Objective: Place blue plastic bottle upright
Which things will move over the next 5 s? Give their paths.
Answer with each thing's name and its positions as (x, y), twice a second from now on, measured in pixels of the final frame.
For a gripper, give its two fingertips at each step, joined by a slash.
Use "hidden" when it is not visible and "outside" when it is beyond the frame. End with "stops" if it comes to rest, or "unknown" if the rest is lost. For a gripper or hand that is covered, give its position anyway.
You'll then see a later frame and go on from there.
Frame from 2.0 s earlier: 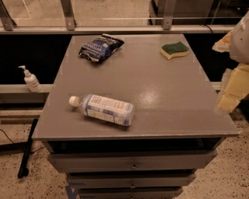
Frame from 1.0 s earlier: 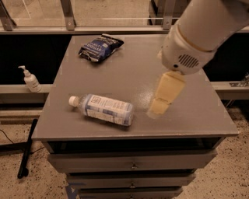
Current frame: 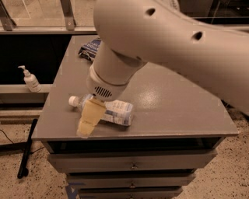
clear plastic bottle with blue label: (104, 109) (104, 109) (104, 109) (105, 109) (106, 107) (107, 98) (106, 87) (105, 77) (105, 70) (110, 66) (116, 65)
robot gripper with yellow fingers: (82, 136)/(96, 76) (76, 137)/(92, 81) (79, 133)/(94, 85) (84, 126)/(95, 90) (89, 117)/(97, 95) (89, 107)/(97, 85) (86, 94)/(96, 73) (84, 80)/(95, 62) (84, 69)/(98, 52) (91, 62)/(106, 45) (98, 61)/(114, 44)

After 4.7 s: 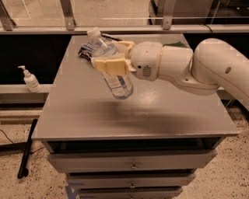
clear plastic bottle with blue label: (112, 65) (118, 65) (121, 64) (123, 62) (126, 67) (129, 76) (133, 86) (132, 87) (133, 88) (133, 89) (135, 89)
robot gripper with yellow fingers: (93, 60)/(109, 44) (101, 62)/(117, 44) (105, 61)/(121, 43) (108, 59)/(125, 41) (111, 64)/(128, 46) (116, 73)/(133, 55) (120, 81)/(137, 64) (119, 82)/(137, 65) (119, 84)/(137, 66) (119, 86)/(138, 66) (121, 95)/(144, 65)

